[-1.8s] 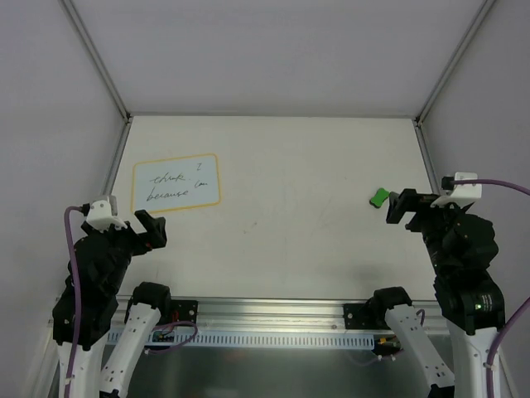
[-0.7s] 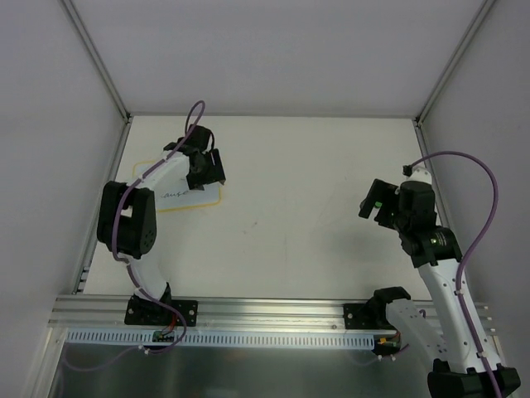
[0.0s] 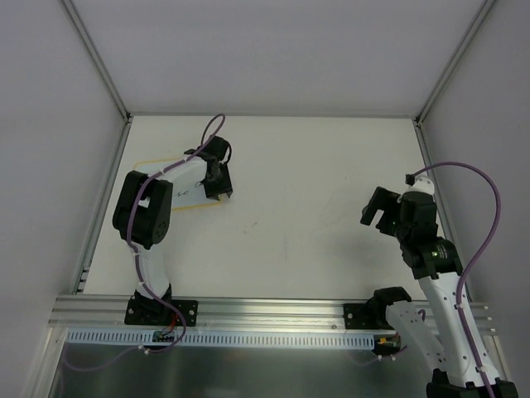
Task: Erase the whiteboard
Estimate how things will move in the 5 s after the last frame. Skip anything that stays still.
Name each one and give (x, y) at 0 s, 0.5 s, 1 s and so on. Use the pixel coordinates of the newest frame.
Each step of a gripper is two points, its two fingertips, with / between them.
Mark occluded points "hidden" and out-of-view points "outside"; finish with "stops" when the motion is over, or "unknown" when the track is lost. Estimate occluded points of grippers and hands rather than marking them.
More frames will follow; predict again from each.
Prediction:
yellow-framed whiteboard: (176, 183) (222, 204) (252, 218) (266, 225) stops
green eraser: hidden (379, 197) (379, 197) (379, 197) (379, 197) (376, 195) (349, 192) (341, 192) (341, 192) (339, 192) (318, 194)
robot's left gripper: (221, 199)/(229, 197) (269, 221)/(272, 220) (311, 231)/(330, 230) (240, 204)/(266, 199) (207, 220)/(232, 213) (204, 220)/(228, 213) (208, 227)/(221, 223) (212, 224)/(219, 222) (208, 220)/(223, 215) (206, 219)/(222, 215) (209, 224)/(220, 221)
robot's right gripper: (365, 210)/(394, 219) (372, 211)/(401, 223) (379, 200)/(401, 213) (375, 194)/(388, 202) (373, 191)/(384, 199) (377, 193)/(380, 196) (354, 187)/(354, 187) (313, 190)/(318, 190) (334, 181)/(352, 182) (334, 190)/(342, 190) (321, 190)/(326, 190)

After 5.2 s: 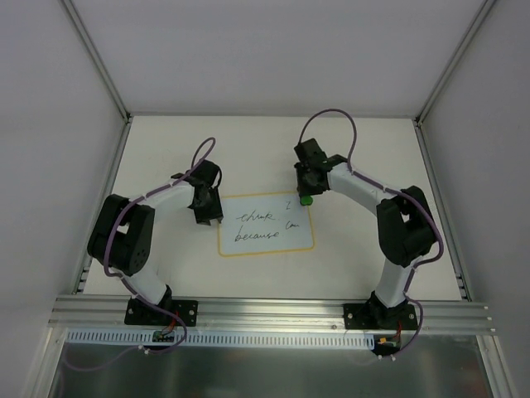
yellow-framed whiteboard: (266, 225) (264, 224) (266, 224) (271, 223) (273, 223) stops
green eraser: (306, 196) (291, 210) (270, 210) (280, 206) (286, 204) (264, 216) (291, 219) (263, 231) (287, 232) (278, 233) (259, 237)
robot's left gripper: (212, 223)/(219, 221) (218, 221)/(218, 221) (219, 222)/(219, 222) (225, 223)/(225, 223) (226, 223)/(226, 223) (228, 223)/(228, 223) stops
robot's right gripper: (303, 193)/(308, 193) (287, 208)/(292, 207) (246, 215)/(251, 214) (299, 197)/(304, 198) (266, 204)/(271, 204) (244, 216)/(249, 216) (312, 215)/(318, 216) (251, 233)/(256, 232) (302, 229)/(307, 230) (264, 228)/(269, 228) (244, 235)/(249, 234)

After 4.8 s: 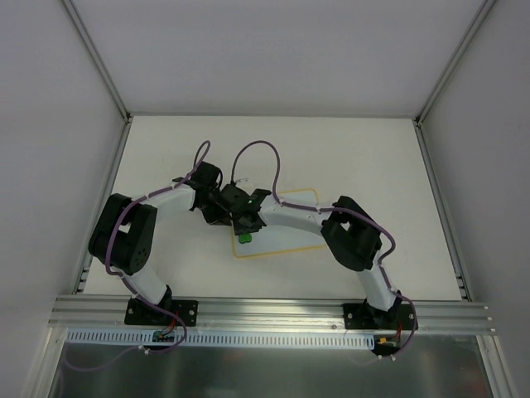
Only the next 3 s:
green eraser: (244, 234) (280, 240) (333, 217) (383, 195) (385, 201) stops
robot's left gripper: (231, 224)/(231, 224) (230, 224)/(230, 224) (229, 222)/(229, 222) (222, 207)/(231, 203) (190, 190)/(217, 184) (157, 182)/(189, 176) (106, 161)/(145, 151)
robot's right gripper: (241, 232)/(246, 232) (277, 238)/(282, 238) (325, 223)/(331, 224) (382, 191)/(387, 194) (378, 196)/(394, 204) (401, 157)/(430, 171) (429, 155)/(470, 166)

